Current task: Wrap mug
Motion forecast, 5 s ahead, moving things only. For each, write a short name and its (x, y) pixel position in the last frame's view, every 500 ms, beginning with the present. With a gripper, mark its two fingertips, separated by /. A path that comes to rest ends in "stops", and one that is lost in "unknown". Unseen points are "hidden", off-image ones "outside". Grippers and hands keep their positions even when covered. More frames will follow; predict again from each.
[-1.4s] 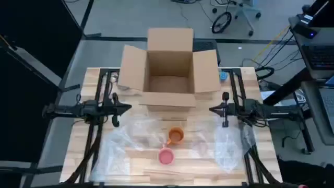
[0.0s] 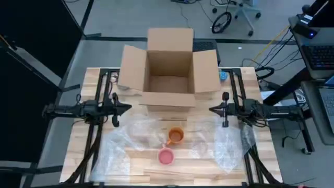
left gripper: (131, 107)/(131, 106) (131, 107)/(131, 106) (131, 107)/(131, 106) (131, 107)/(131, 106) (131, 107)/(131, 106) (132, 110)/(132, 109) (132, 116)/(132, 115) (129, 122)/(130, 120) (121, 131)/(125, 124) (122, 132)/(126, 128) (120, 127)/(122, 125)

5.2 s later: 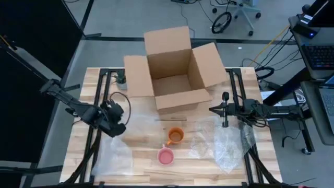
left gripper: (118, 125)/(120, 123) (118, 124)/(120, 123) (118, 124)/(120, 122) (118, 124)/(120, 122) (118, 126)/(120, 124) (118, 127)/(119, 126) (118, 128)/(119, 126) (118, 135)/(120, 133) (119, 147)/(120, 145) (120, 158)/(121, 157) (120, 157)/(125, 151)
right gripper: (209, 109)/(209, 110) (211, 108)/(211, 109) (213, 107)/(213, 108) (210, 108)/(210, 109) (185, 121)/(185, 122) (151, 138)/(151, 139) (129, 150)/(129, 151) (129, 153)/(129, 156) (139, 155)/(139, 159) (149, 157)/(149, 161) (151, 154)/(151, 160)

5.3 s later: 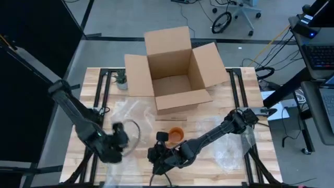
left gripper: (120, 152)/(128, 140) (117, 139)/(127, 128) (121, 132)/(129, 119) (127, 126)/(133, 116) (132, 121)/(136, 113) (131, 115)/(132, 113) (127, 121)/(129, 117) (132, 123)/(136, 114) (144, 135)/(148, 128) (157, 147)/(160, 143) (162, 149)/(164, 147)
right gripper: (148, 150)/(149, 158) (135, 141)/(136, 143) (140, 131)/(140, 133) (143, 130)/(143, 132) (146, 130)/(147, 132) (146, 130)/(146, 132) (147, 132)/(147, 135) (157, 130)/(157, 138) (170, 138)/(170, 146) (182, 145)/(182, 154) (189, 149)/(188, 159)

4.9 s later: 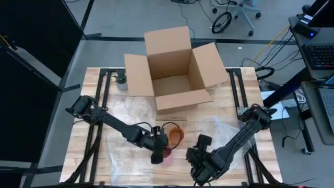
pink mug: (164, 150) (163, 155) (148, 145) (136, 135) (129, 129) stops
left gripper: (163, 149)/(164, 147) (160, 151)/(162, 149) (145, 141)/(146, 139) (133, 132)/(135, 129) (124, 127)/(127, 122) (120, 131)/(124, 122) (117, 152)/(123, 144) (115, 173)/(122, 167) (116, 185)/(122, 180) (121, 178)/(122, 177) (120, 156)/(121, 154)
right gripper: (188, 149)/(188, 159) (189, 148)/(188, 158) (187, 148)/(187, 158) (180, 147)/(178, 158) (176, 146)/(173, 157) (173, 146)/(173, 157) (169, 150)/(170, 160) (166, 153)/(167, 163) (164, 155)/(166, 164) (165, 154)/(166, 163) (161, 148)/(162, 158)

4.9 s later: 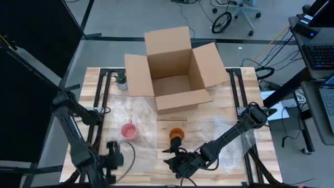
pink mug: (129, 130) (129, 130) (129, 130) (129, 130) (129, 130) (129, 130) (130, 134) (128, 143) (127, 150) (129, 152) (130, 153)
bubble wrap sheet: (132, 136) (132, 126) (133, 122) (133, 123) (133, 123) (133, 123) (134, 125) (136, 131) (138, 137) (139, 140) (140, 142)
left gripper: (119, 162)/(120, 160) (123, 134)/(124, 131) (124, 121)/(125, 119) (123, 118)/(124, 116) (122, 115)/(123, 113) (125, 125)/(127, 123) (128, 132)/(130, 130) (128, 140)/(129, 138) (126, 147)/(127, 145) (127, 148)/(128, 146) (128, 148)/(130, 146)
right gripper: (162, 151)/(163, 161) (157, 137)/(157, 146) (154, 128)/(155, 137) (154, 123)/(154, 132) (153, 118)/(153, 127) (153, 121)/(153, 130) (153, 125)/(153, 134) (154, 128)/(154, 138) stops

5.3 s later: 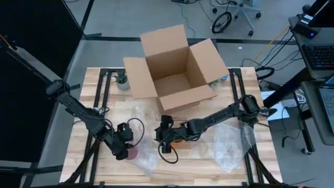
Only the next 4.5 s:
right gripper: (154, 130)/(154, 139) (144, 140)/(144, 150) (133, 147)/(135, 157) (131, 151)/(134, 161) (131, 149)/(133, 159) stops

